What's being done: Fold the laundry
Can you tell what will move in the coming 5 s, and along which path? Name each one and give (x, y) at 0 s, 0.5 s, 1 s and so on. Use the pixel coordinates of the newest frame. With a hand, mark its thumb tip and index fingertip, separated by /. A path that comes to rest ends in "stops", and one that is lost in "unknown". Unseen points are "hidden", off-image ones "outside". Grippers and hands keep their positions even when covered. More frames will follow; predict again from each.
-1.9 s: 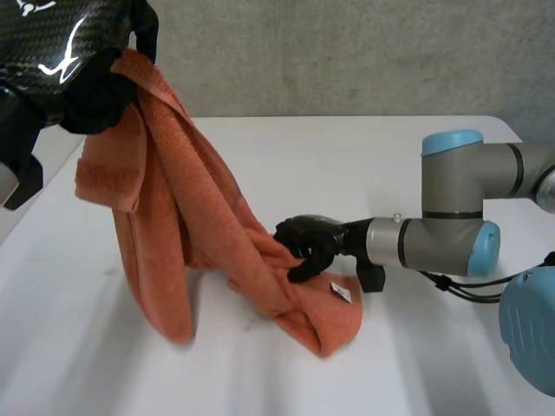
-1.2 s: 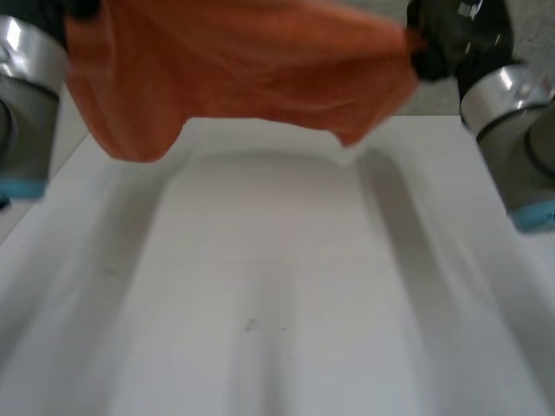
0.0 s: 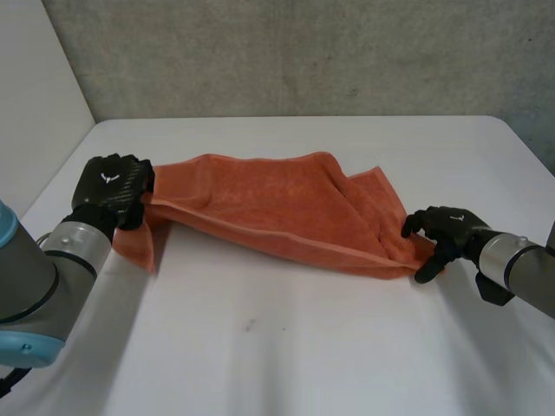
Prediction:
orange towel: (279, 212) (277, 213) (279, 226) (280, 240) (282, 253) (291, 183) (292, 198) (302, 241) (299, 224) (292, 146) (292, 169)
left robot hand: (141, 208)/(151, 188) (146, 231)/(154, 193) (125, 222)/(136, 189) (105, 213)/(118, 185) (85, 204)/(100, 181) (132, 130)/(142, 112) (142, 196)/(150, 179) (119, 262)/(130, 244) (120, 206)/(132, 189) (120, 151)/(126, 132) (117, 188)/(122, 167)
right robot hand: (419, 278)/(405, 234) (434, 235)/(430, 218) (469, 227)/(460, 209) (503, 220)/(490, 201) (538, 212)/(520, 192) (482, 129)/(473, 111) (455, 204)/(443, 183) (502, 272)/(478, 249) (500, 197)/(483, 177) (467, 140)/(458, 119) (447, 217)/(435, 182)

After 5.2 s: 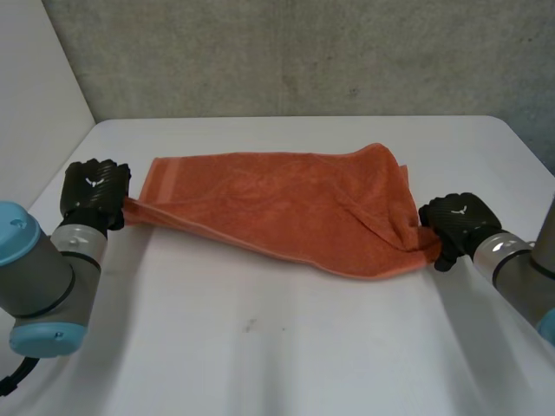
orange towel: (293, 208) (299, 214) (302, 223) (305, 232) (303, 233) (300, 231) (297, 230) (304, 253) (307, 259) (306, 244) (305, 237)
left robot hand: (121, 215)/(126, 194) (121, 218)/(127, 198) (102, 209)/(106, 189) (82, 199)/(86, 180) (85, 202)/(90, 183) (94, 206)/(100, 188) (102, 211)/(109, 194) (96, 257)/(107, 240) (122, 255)/(133, 236) (148, 222)/(157, 202) (149, 202)/(165, 151)
right robot hand: (439, 265)/(425, 224) (454, 282)/(440, 234) (468, 292)/(449, 243) (483, 303)/(459, 252) (480, 295)/(459, 252) (472, 283)/(457, 250) (465, 271)/(455, 248) (507, 271)/(496, 251) (507, 265)/(494, 245) (475, 219)/(462, 196) (478, 172)/(470, 119)

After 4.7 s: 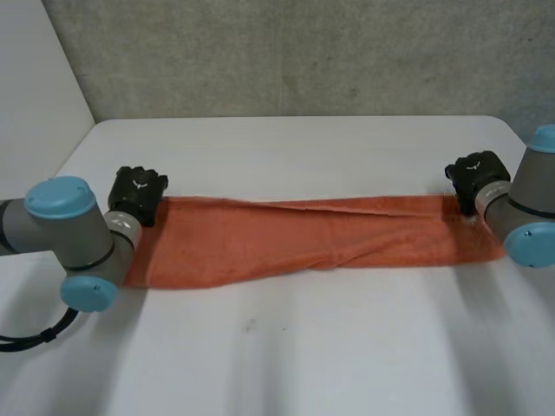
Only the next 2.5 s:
orange towel: (304, 239) (305, 236) (304, 236) (302, 237) (312, 240) (325, 245)
left robot hand: (152, 218)/(161, 195) (147, 192)/(167, 121) (151, 212)/(166, 137) (155, 232)/(165, 153) (157, 238)/(167, 157) (159, 239)/(170, 157)
right robot hand: (466, 211)/(453, 184) (487, 146)/(481, 76) (488, 197)/(482, 150) (490, 247)/(482, 223) (409, 256)/(397, 236) (308, 256)/(290, 235)

